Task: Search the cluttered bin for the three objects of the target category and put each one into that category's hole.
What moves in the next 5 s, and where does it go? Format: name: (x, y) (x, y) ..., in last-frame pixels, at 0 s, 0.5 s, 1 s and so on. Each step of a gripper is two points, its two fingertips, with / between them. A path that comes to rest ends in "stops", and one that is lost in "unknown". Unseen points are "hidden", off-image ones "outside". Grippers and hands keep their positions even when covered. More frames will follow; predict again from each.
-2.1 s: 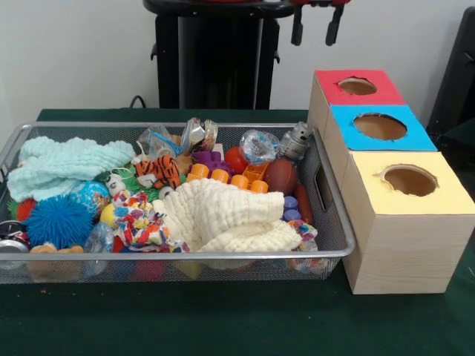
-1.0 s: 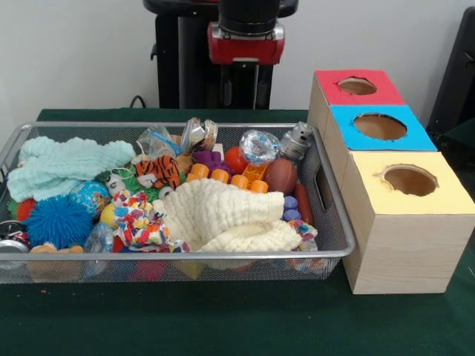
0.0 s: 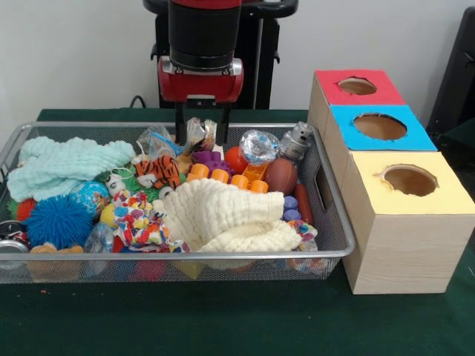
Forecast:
crumpled multicolored polka-dot paper: (142, 224) (142, 224) (142, 224) (142, 225) (141, 228) (147, 229) (158, 225) (166, 225) stops
gripper: (212, 145)/(183, 146) (197, 152)/(165, 152) (162, 196)/(127, 198) (139, 215)/(105, 217) (120, 221)/(88, 223) (144, 230)/(113, 233) (170, 232)/(140, 237) (180, 233)/(151, 238) (185, 230)/(155, 235) (192, 217)/(171, 220) (179, 215)/(179, 215)

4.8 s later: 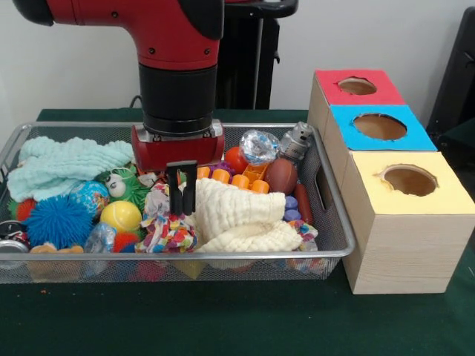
crumpled multicolored polka-dot paper: (168, 222) (168, 222) (163, 222) (163, 222) (163, 222) (156, 225) (156, 225) (156, 226) (161, 211) (175, 155) (246, 132)
gripper: (180, 216)/(180, 216) (180, 214)/(180, 214) (184, 212)/(174, 214) (192, 211)/(161, 215) (177, 221)/(147, 225) (159, 230)/(131, 234) (159, 230)/(130, 233) (147, 232)/(147, 232) (153, 214)/(153, 214) (166, 147)/(166, 147) (237, 128)/(237, 128)

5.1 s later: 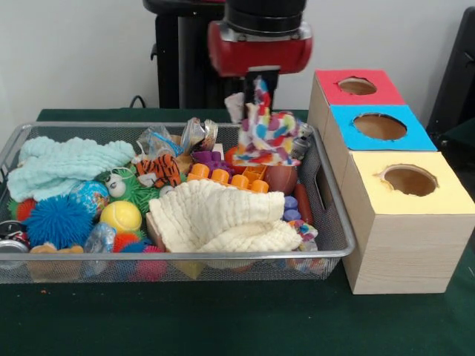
crumpled multicolored polka-dot paper: (263, 129) (344, 123) (376, 125) (385, 145) (407, 158) (413, 156) (407, 159) (411, 159) (413, 162) (415, 164) (412, 167)
gripper: (257, 127)/(257, 127) (342, 122)/(342, 122) (362, 123)/(362, 123) (369, 150)/(369, 150) (402, 158)/(402, 158) (401, 157)/(401, 157) (393, 160)/(393, 160) (408, 157)/(381, 160) (417, 155)/(390, 158) (426, 154)/(398, 158) (430, 151)/(400, 154)

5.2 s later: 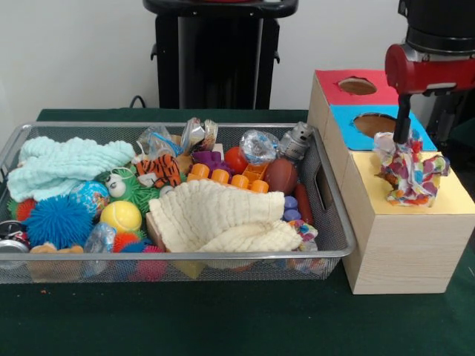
crumpled multicolored polka-dot paper: (411, 168) (407, 168) (407, 168) (407, 168) (407, 168) (407, 168) (407, 168) (406, 171) (405, 175) (410, 180) (415, 185)
gripper: (433, 142)/(403, 145) (443, 124)/(411, 126) (430, 117)/(397, 119) (413, 116)/(403, 117) (411, 114)/(411, 114) (413, 116)/(413, 116) (414, 134)/(414, 134) (406, 149)/(406, 149) (396, 169)/(396, 169) (402, 184)/(402, 184) (401, 200)/(401, 200)

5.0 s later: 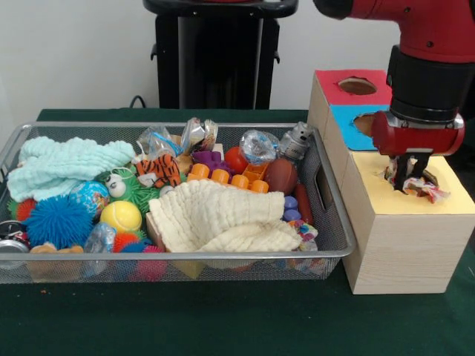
gripper: (401, 200)/(401, 200) (394, 214)/(394, 214) (397, 213)/(397, 213) (398, 208)/(398, 208) (398, 190)/(398, 190) (405, 176)/(405, 176) (412, 168)/(412, 168) (412, 159)/(412, 159) (411, 154)/(411, 154) (386, 137)/(386, 137) (348, 129)/(348, 129)

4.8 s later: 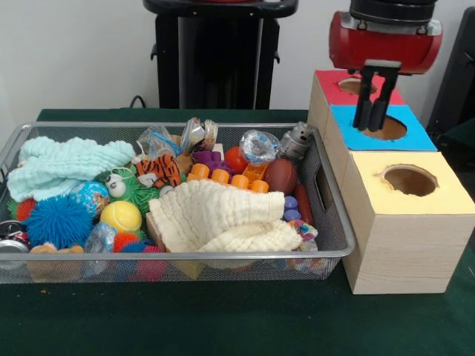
gripper: (366, 131)/(366, 131) (321, 129)/(321, 129) (291, 145)/(291, 145) (274, 155)/(274, 155) (269, 159)/(269, 159) (251, 163)/(244, 162) (261, 166)/(226, 164) (271, 184)/(234, 183) (252, 204)/(214, 203) (252, 209)/(218, 209) (263, 227)/(233, 228)

